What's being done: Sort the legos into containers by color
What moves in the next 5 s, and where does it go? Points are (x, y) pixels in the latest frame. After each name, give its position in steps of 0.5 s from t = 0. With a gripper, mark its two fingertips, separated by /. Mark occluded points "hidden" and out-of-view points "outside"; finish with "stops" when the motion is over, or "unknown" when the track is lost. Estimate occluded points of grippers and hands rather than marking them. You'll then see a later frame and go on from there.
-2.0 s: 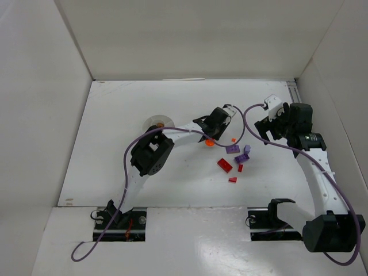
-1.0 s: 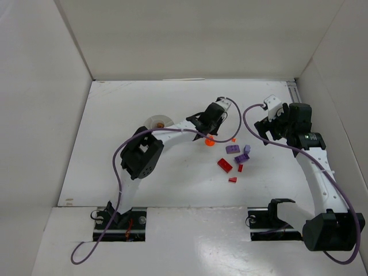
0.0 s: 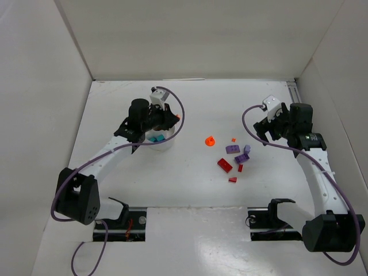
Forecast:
small orange lego piece: (177, 117) (172, 133) (170, 135) hidden hidden (170, 135) stops
round orange lego piece: (210, 141) (210, 141) (210, 141) (210, 141) (210, 141) (210, 141) (210, 141) (204, 139) (181, 130) (167, 127) (166, 124)
robot's left gripper: (177, 118)/(178, 118) (173, 127)/(175, 127) (171, 127)/(174, 128) (164, 123)/(182, 127) (149, 125)/(168, 124) (147, 134)/(166, 131) (147, 134)/(165, 131) (144, 134)/(163, 130) (139, 135)/(157, 129) (136, 135)/(154, 128) (134, 135)/(152, 128)
robot's right gripper: (257, 133)/(274, 120) (257, 133)/(273, 120) (256, 133)/(272, 120) (242, 136)/(255, 120) (208, 146)/(218, 132) (203, 145)/(215, 134) (206, 141)/(213, 136) (206, 139)/(210, 135) (181, 132)/(183, 126) (165, 132)/(165, 125) (165, 129)/(165, 121)

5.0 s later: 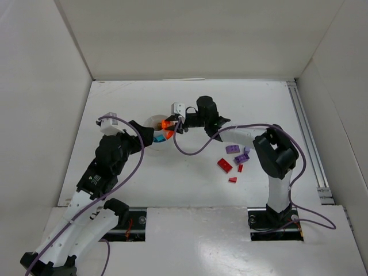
round orange lego piece: (166, 124) (170, 131) stops
robot's left gripper: (134, 135)/(152, 128) (134, 136)/(152, 128) (143, 136)/(162, 131) (186, 151)/(206, 150) (211, 168)/(231, 165) (213, 164)/(231, 160) (215, 164)/(223, 162) (220, 164)/(223, 164) (214, 163)/(226, 165) (219, 161)/(230, 179) (223, 165)/(225, 184)
robot's right gripper: (165, 129)/(165, 121) (166, 135)/(166, 124) (179, 131)/(183, 110) (260, 132)/(281, 124) (277, 143)/(300, 138) (275, 144)/(298, 139) stops

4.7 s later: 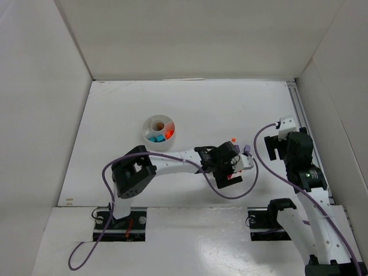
large red lego brick: (225, 171) (226, 171) hidden hidden hidden (156, 116) (143, 115) (144, 117) hidden hidden (148, 128)
robot's left gripper: (223, 165)/(227, 184) (225, 162)/(225, 180) (228, 164)/(228, 179) (228, 167)/(229, 173) (220, 152)/(222, 158) (176, 122)/(182, 124) (137, 115)/(143, 114) (142, 118)/(148, 118) (144, 118)/(150, 118) (144, 119)/(152, 118) (134, 113)/(153, 110)
robot's right gripper: (275, 146)/(298, 140) (274, 146)/(297, 140) (273, 146)/(296, 140) (273, 146)/(296, 140) (274, 146)/(296, 140) (273, 146)/(296, 140) (272, 145)/(294, 138) (271, 146)/(292, 139) (271, 146)/(292, 139) (271, 146)/(292, 139) (261, 148)/(280, 138)

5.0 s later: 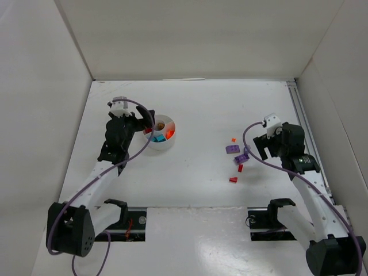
thin red lego brick: (240, 168) hidden hidden hidden hidden hidden hidden hidden hidden (148, 126) (148, 126)
robot's left gripper: (134, 113)/(153, 110) (152, 122)/(170, 120) (156, 139)/(174, 136) (152, 140)/(170, 136) (146, 143)/(164, 137) (130, 155)/(144, 140) (120, 161)/(132, 144) (121, 161)/(133, 144) (121, 160)/(135, 144) (121, 160)/(135, 144) (124, 158)/(138, 143)
robot's right gripper: (261, 148)/(280, 138) (241, 167)/(256, 160) (237, 166)/(247, 164) (236, 166)/(243, 165) (232, 164)/(235, 164) (196, 128)/(198, 125) (149, 113)/(150, 109) (140, 115)/(141, 111) (144, 119)/(145, 115) (144, 121)/(146, 113) (148, 123)/(151, 112)

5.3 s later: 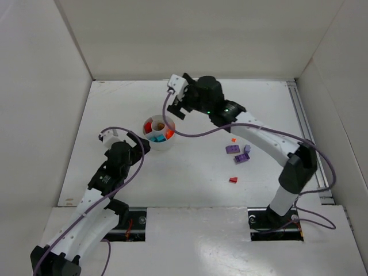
red sloped lego piece: (233, 180) (233, 180) (233, 180) hidden hidden hidden hidden (162, 113) (149, 122) hidden hidden
robot's left gripper: (131, 152)/(147, 141) (176, 156)/(195, 158) (218, 175)/(234, 187) (227, 177)/(239, 188) (231, 177)/(235, 184) (234, 180)/(235, 181) (220, 162)/(221, 163) (155, 116)/(156, 115) (146, 126)/(148, 125) (145, 126)/(148, 125) (137, 126)/(152, 120)
robot's right gripper: (171, 107)/(180, 86) (241, 128)/(259, 114) (272, 140)/(294, 134) (274, 142)/(297, 136) (271, 143)/(294, 136) stops

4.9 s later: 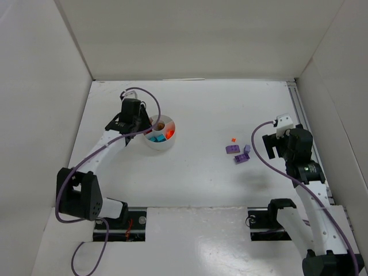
robot's left gripper: (142, 126)/(149, 123) (137, 125)/(156, 118) (138, 138)/(157, 130) (137, 138)/(155, 130) (134, 140)/(151, 130) (133, 147)/(150, 135) (131, 149)/(147, 136) (131, 149)/(147, 137) (135, 148)/(152, 137) (196, 142)/(214, 153) (224, 144)/(232, 159)
robot's right gripper: (272, 145)/(294, 138) (257, 147)/(276, 139) (240, 148)/(256, 144) (244, 148)/(251, 146) (228, 134)/(233, 131) (167, 104)/(168, 99) (161, 114)/(162, 109) (159, 117)/(160, 110) (164, 118)/(169, 105) (233, 107)/(250, 92) (258, 125)/(278, 113)

